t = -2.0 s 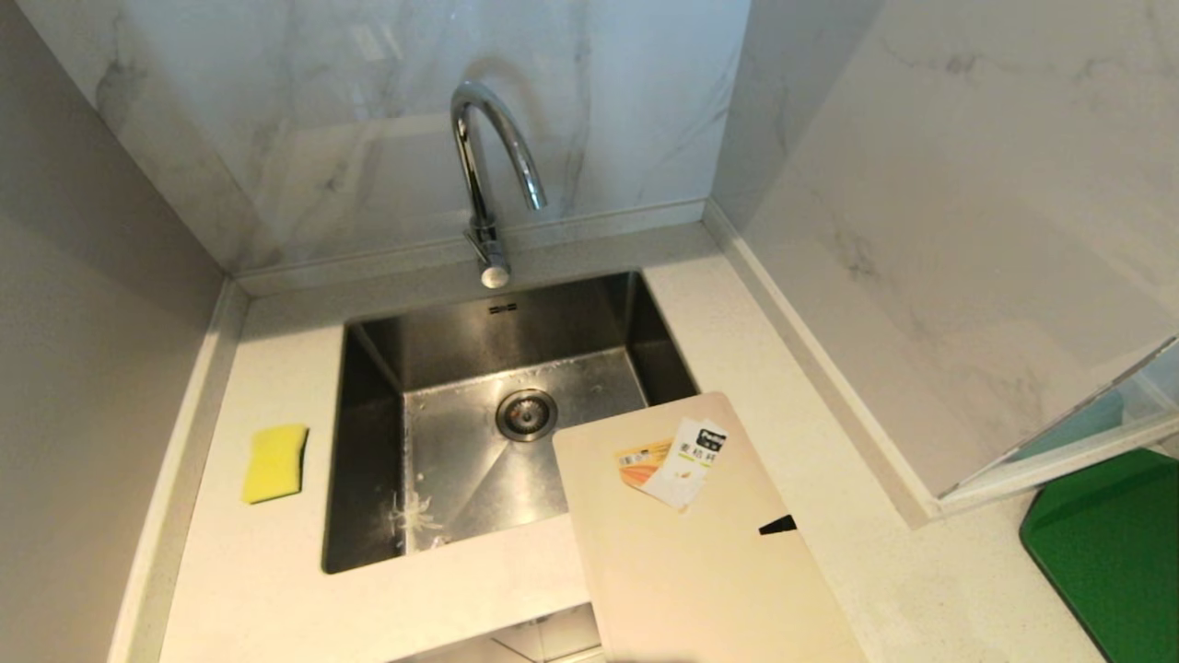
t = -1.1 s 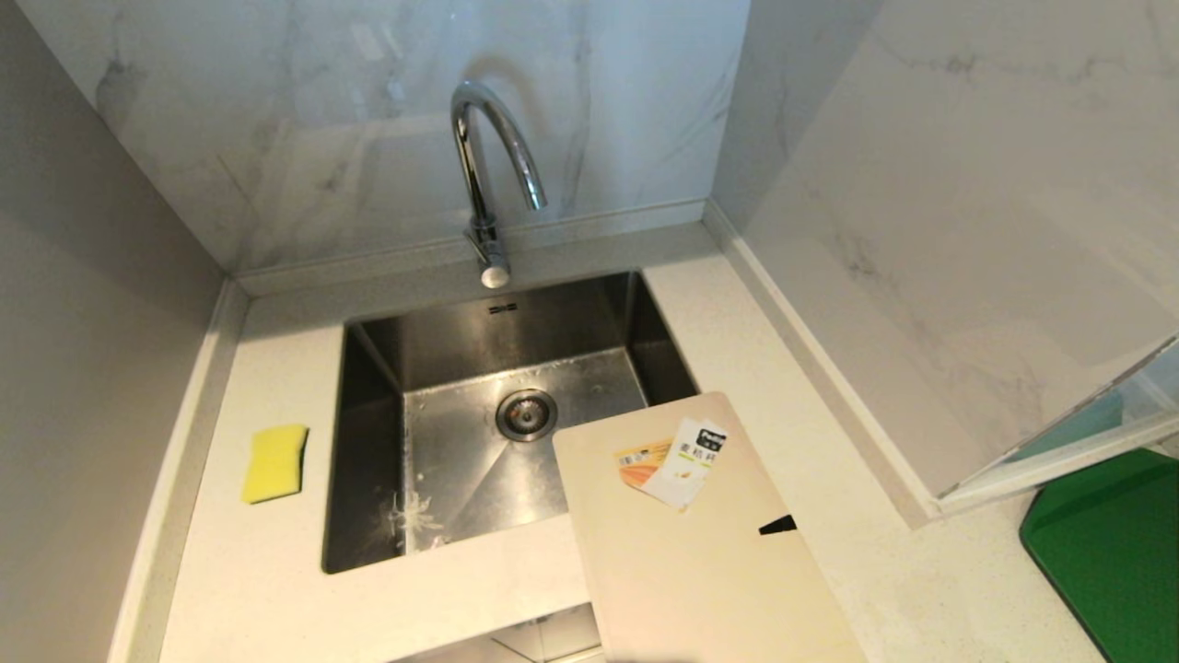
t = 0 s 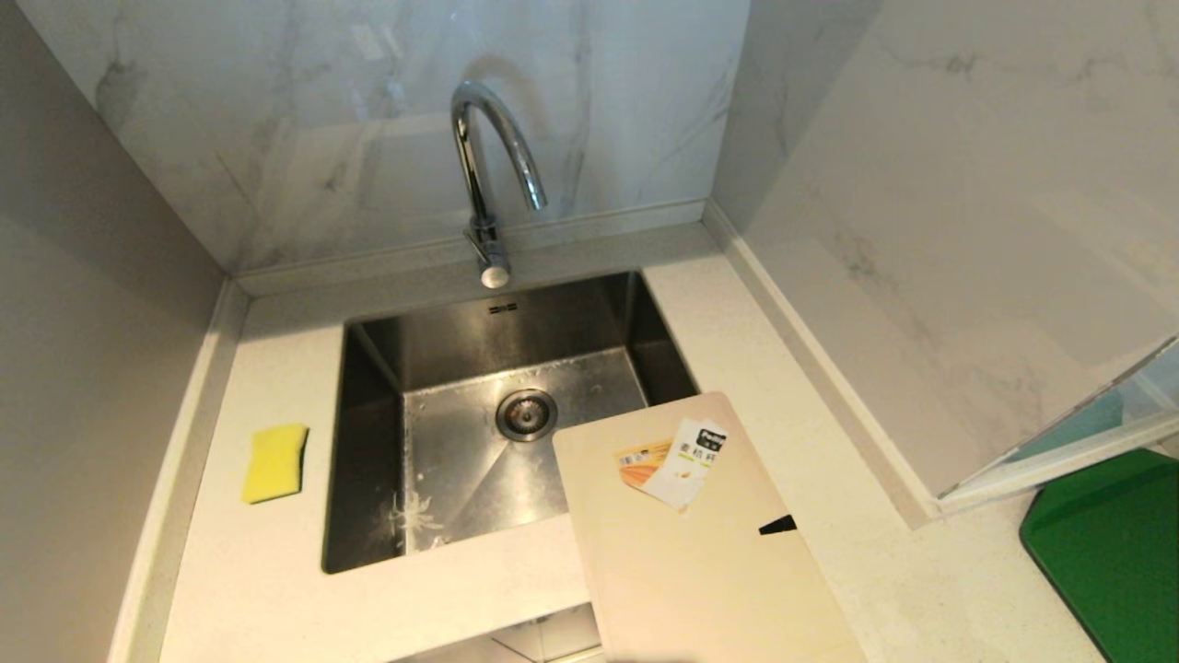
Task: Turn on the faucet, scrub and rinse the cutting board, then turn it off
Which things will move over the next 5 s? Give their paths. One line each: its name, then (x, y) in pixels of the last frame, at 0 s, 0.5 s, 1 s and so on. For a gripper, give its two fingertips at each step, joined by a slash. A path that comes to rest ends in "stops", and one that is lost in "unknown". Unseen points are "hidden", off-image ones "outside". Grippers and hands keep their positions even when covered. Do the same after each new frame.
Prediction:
yellow and green sponge: (274, 462) (274, 462) (274, 462) (267, 477) (256, 501) (244, 525) stops
beige cutting board: (700, 573) (700, 573) (700, 573) (702, 589) (704, 616) (707, 643) stops
chrome faucet handle: (488, 261) (488, 261) (488, 261) (486, 270) (483, 284) (479, 297) stops
robot's left gripper: outside outside outside outside outside outside outside outside (1, 558)/(3, 560) (151, 439)/(153, 440) (294, 333)/(295, 333)

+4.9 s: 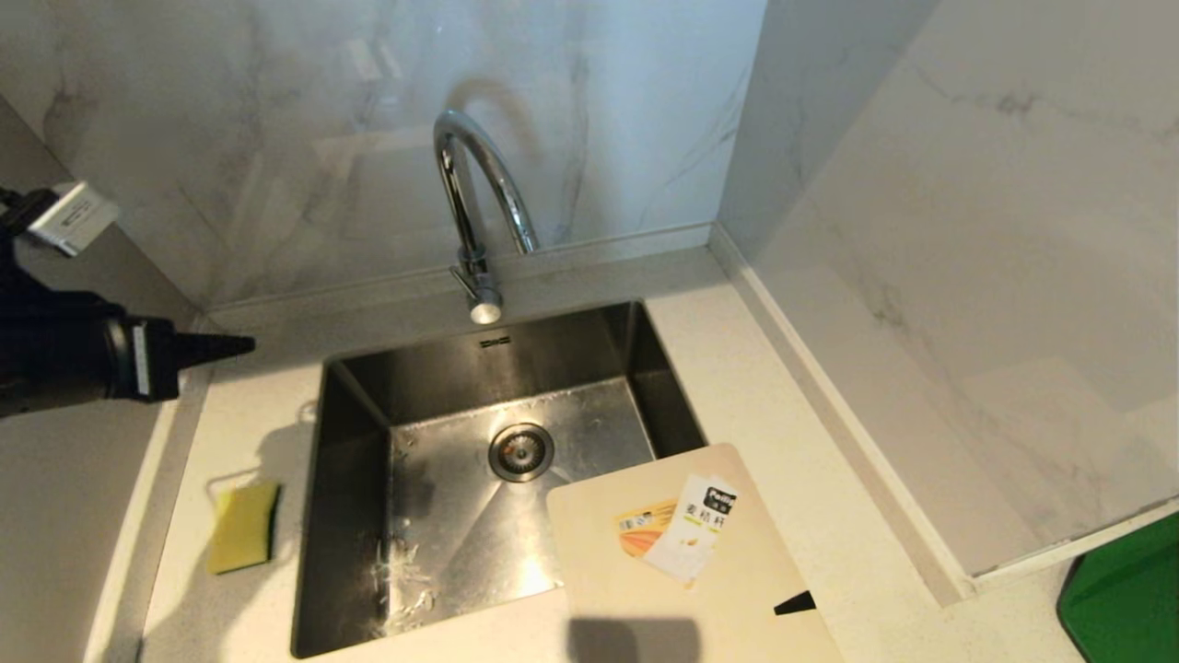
robot's left gripper: (255, 354)/(257, 355) (362, 317)/(363, 317) (394, 302)/(395, 302) (404, 294)/(406, 294) (411, 264)/(413, 263) (431, 258)/(432, 258) (448, 274)/(449, 273) (457, 279)/(458, 278) (467, 285)/(467, 284) (470, 287)/(471, 287) (445, 269)/(446, 268)

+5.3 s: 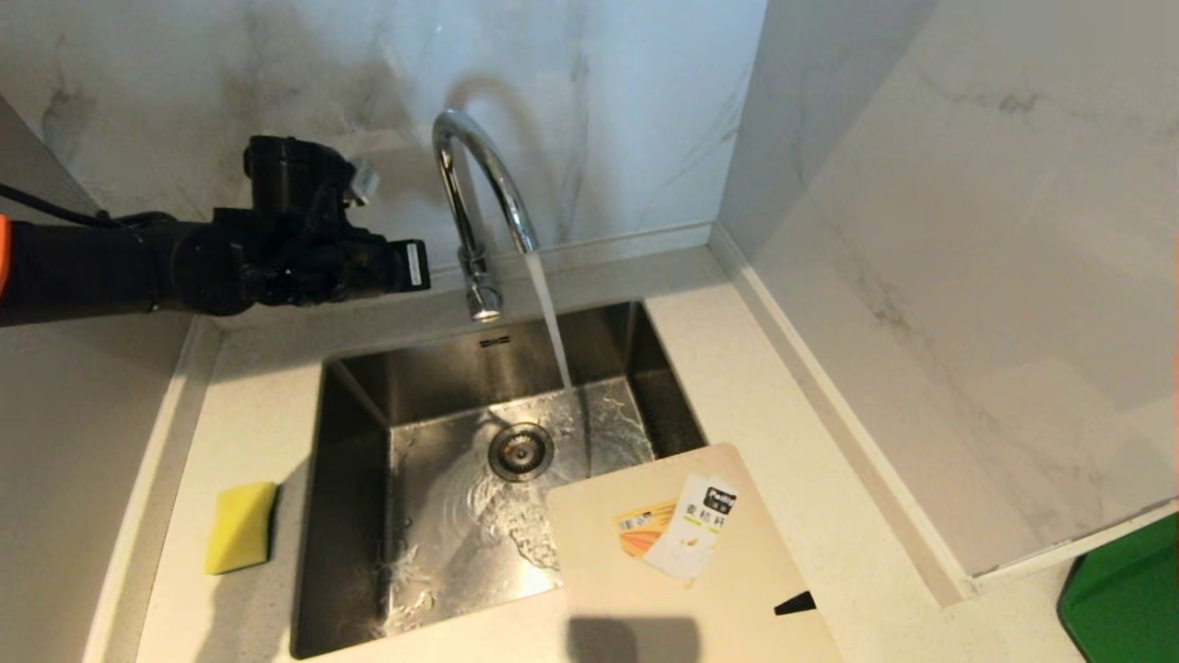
robot's left gripper: (423, 280)/(424, 280) (348, 344)/(349, 344) (276, 431)/(277, 431) (200, 498)/(242, 499) (145, 540)/(225, 533) (158, 562)/(248, 544) (184, 561)/(272, 541) (195, 556)/(282, 536) (205, 552)/(290, 532) (225, 549)/(282, 536) (253, 541)/(255, 540)

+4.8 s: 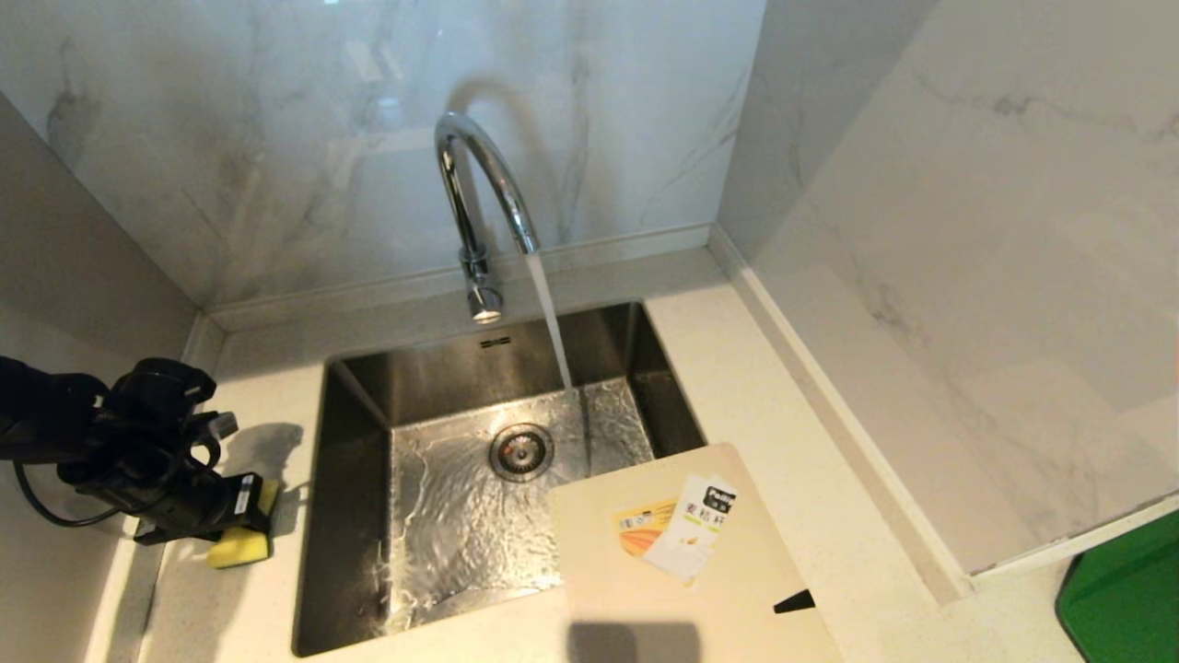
yellow and green sponge: (245, 521) (244, 514) (236, 468) (227, 439) (195, 427) (90, 499) (30, 555) (16, 596) (4, 630) hidden hidden
robot's left gripper: (240, 544)/(267, 538) (251, 535)/(253, 535) (246, 485)/(249, 485) (261, 443)/(264, 443) (216, 445)/(219, 446) (113, 513)/(116, 513) (65, 550)/(68, 551) (52, 593)/(56, 594) outside outside outside

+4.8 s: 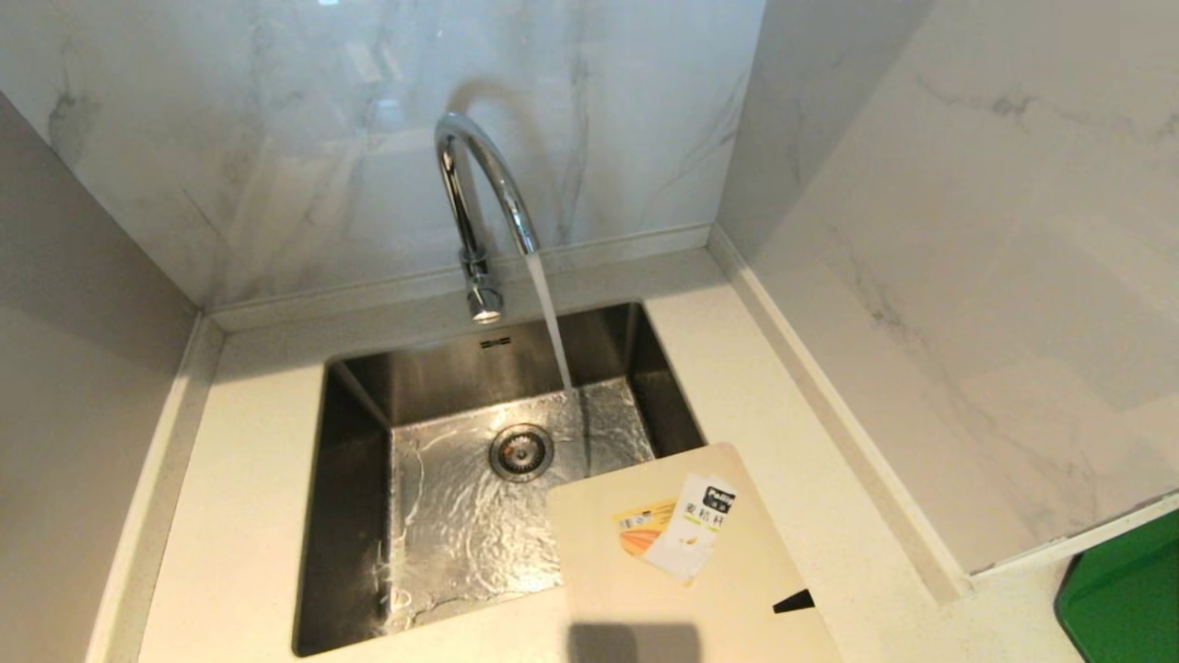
beige cutting board: (707, 645) (707, 645) (705, 618) (702, 585) (696, 519) (695, 499) stops
chrome faucet handle: (483, 296) (483, 296) (486, 283) (491, 267) (499, 236) (501, 225) stops
robot's right gripper: outside outside outside outside outside outside outside outside (1002, 602)/(1004, 605) (887, 609)/(889, 612) (816, 573)/(857, 637)

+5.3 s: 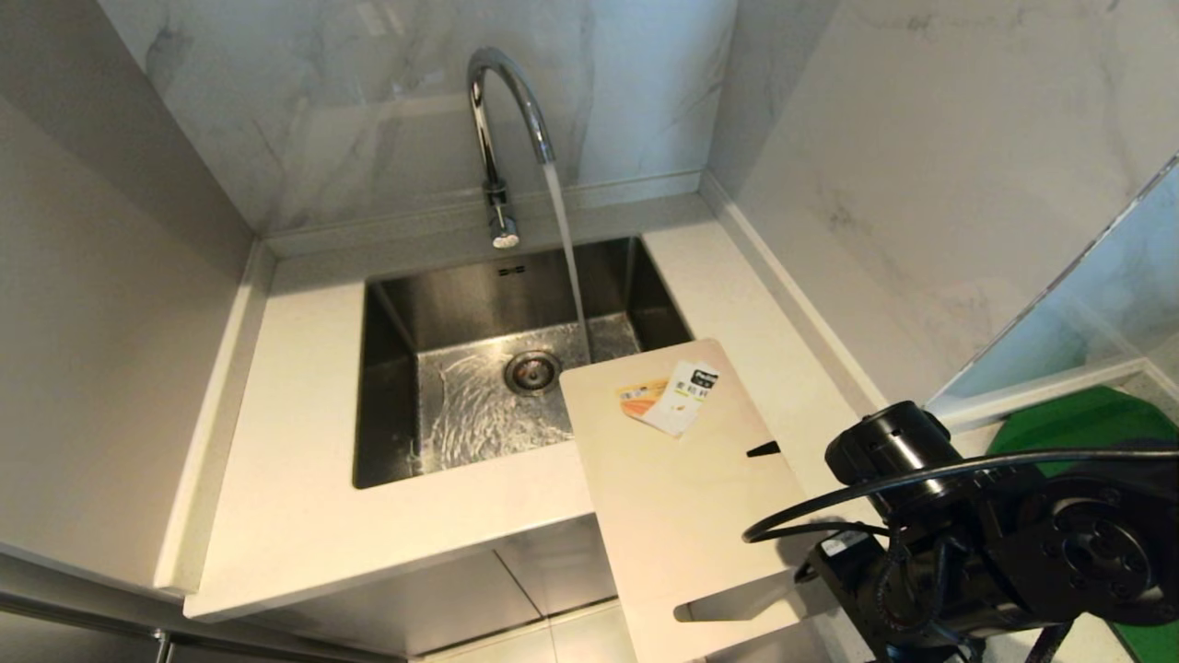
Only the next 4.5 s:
robot's right gripper: (801, 576)/(857, 661) (774, 614)/outside (767, 643)/outside (748, 619)/outside (745, 615)/outside (742, 594)/outside (743, 603)/outside (744, 618)/outside (744, 627)/outside (758, 645)/outside

